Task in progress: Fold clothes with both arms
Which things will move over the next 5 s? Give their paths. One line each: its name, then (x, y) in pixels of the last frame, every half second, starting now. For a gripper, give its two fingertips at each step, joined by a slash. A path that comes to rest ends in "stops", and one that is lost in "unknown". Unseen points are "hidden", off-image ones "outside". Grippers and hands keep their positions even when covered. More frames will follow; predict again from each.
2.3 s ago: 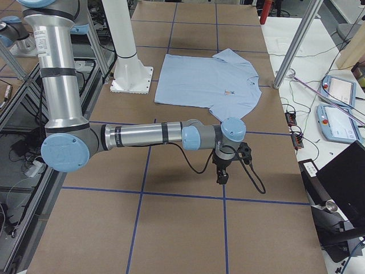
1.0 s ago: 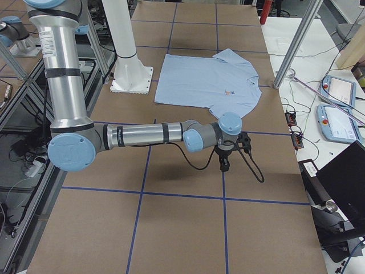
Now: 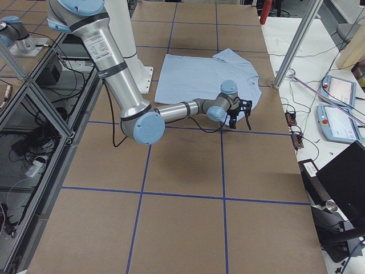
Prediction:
robot's left gripper: outside outside outside outside outside outside outside (214, 2)/(211, 4) (216, 23)/(215, 25) (226, 42)/(225, 46) (228, 49)/(228, 52)
robot's right gripper: (237, 116)/(234, 128) (236, 119)/(233, 129) (232, 120)/(230, 129) (230, 121)/(228, 129) (229, 122)/(228, 122) (230, 102)/(230, 102) (233, 88)/(233, 88) (228, 73)/(227, 80) (222, 68)/(220, 80) (216, 72)/(214, 85) (215, 74)/(213, 86)

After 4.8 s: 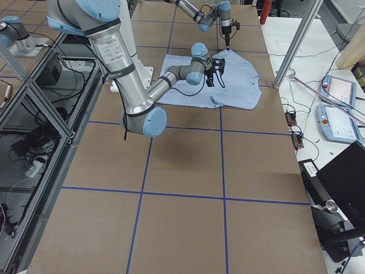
robot's left gripper: (228, 48)/(228, 51) (228, 50)/(228, 52) (231, 52)/(231, 52) (229, 61)/(229, 61) (232, 72)/(232, 72) (225, 71)/(227, 72) (212, 64)/(215, 65) (200, 59)/(202, 60) (199, 58)/(201, 59) (199, 58)/(201, 59) (192, 59)/(194, 60)
robot's right gripper: (215, 73)/(213, 86) (215, 74)/(213, 86) (215, 75)/(213, 87) (215, 76)/(213, 88) (215, 77)/(213, 90) (214, 79)/(211, 91) (193, 86)/(189, 98) (167, 90)/(160, 99) (160, 96)/(154, 103) (159, 100)/(156, 103) (157, 100)/(157, 100)

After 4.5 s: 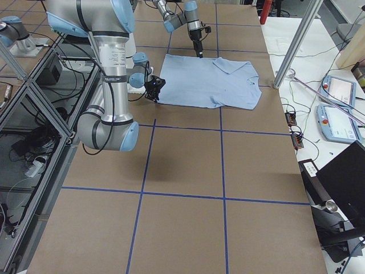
light blue T-shirt: (208, 82) (208, 82) (208, 82) (208, 82) (208, 82) (208, 82) (208, 82) (206, 83) (203, 83) (209, 83) (216, 83)
robot's left gripper: (199, 58)/(201, 59) (191, 59)/(194, 60) (175, 54)/(177, 58) (167, 54)/(170, 58) (166, 54)/(168, 58) (166, 55)/(167, 57) (165, 56)/(165, 56) (160, 54)/(160, 54) (159, 50)/(159, 50) (185, 51)/(185, 51) (206, 50)/(206, 50)
robot's right gripper: (158, 100)/(156, 103) (157, 99)/(157, 100) (157, 98)/(157, 98) (158, 98)/(157, 98) (158, 99)/(157, 99) (158, 99)/(157, 99) (158, 98)/(158, 99) (154, 98)/(154, 98) (155, 98)/(155, 98) (184, 96)/(184, 96) (217, 98)/(217, 98)

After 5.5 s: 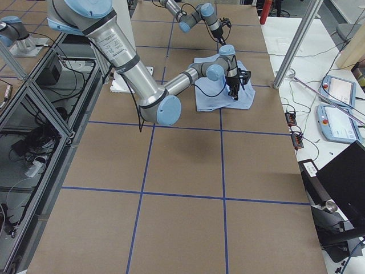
light blue T-shirt: (224, 83) (226, 83) (227, 83) (228, 83) (228, 83) (228, 83) (228, 83) (228, 83) (221, 88) (208, 92) (195, 94)
robot's left gripper: (225, 50)/(225, 50) (234, 52)/(234, 52) (238, 54)/(238, 54) (239, 54)/(240, 56) (238, 53)/(240, 55) (235, 51)/(236, 53) (234, 51)/(236, 53) (234, 51)/(235, 53) (233, 51)/(235, 53) (224, 52)/(226, 53) (202, 56)/(205, 56)
robot's right gripper: (236, 100)/(236, 100) (243, 101)/(243, 101) (245, 104)/(245, 104) (246, 103)/(246, 103) (243, 94)/(239, 102) (215, 99)/(209, 108) (207, 101)/(200, 109) (203, 107)/(203, 108) (193, 103)/(193, 103) (156, 93)/(156, 93) (143, 93)/(141, 96)

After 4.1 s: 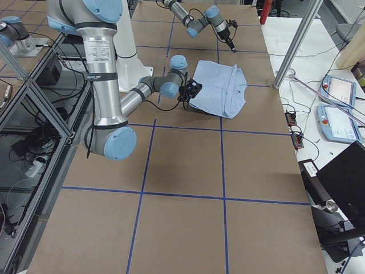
light blue T-shirt: (219, 89) (206, 92) (193, 95) (181, 98) (181, 98) (181, 98) (190, 94) (200, 90) (211, 85) stops
robot's left gripper: (233, 51)/(235, 53) (221, 52)/(223, 53) (199, 57)/(202, 57) (186, 64)/(189, 66) (186, 67)/(189, 69) (188, 69)/(190, 70) (197, 64)/(197, 64) (214, 59)/(214, 59) (236, 62)/(236, 62) (244, 65)/(244, 65) (236, 60)/(238, 61)
robot's right gripper: (188, 101)/(188, 101) (151, 93)/(151, 93) (146, 93)/(142, 97) (176, 93)/(167, 102) (183, 94)/(173, 103) (183, 94)/(174, 104) (184, 93)/(174, 103) (185, 93)/(176, 102) (187, 90)/(178, 100) (189, 85)/(181, 95) (189, 81)/(184, 92)

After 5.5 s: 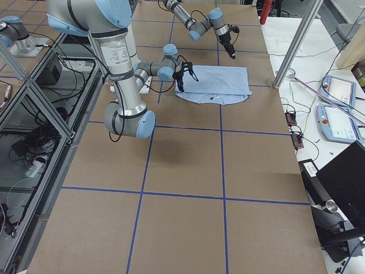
robot's right gripper: (182, 84)/(183, 92) (180, 87)/(182, 90) (178, 87)/(180, 90) (178, 88)/(179, 89) (181, 88)/(181, 89) (176, 96)/(176, 96) (173, 94)/(173, 97) (176, 89)/(175, 97) (180, 89)/(174, 96) (181, 90)/(175, 97) (181, 92)/(175, 99)

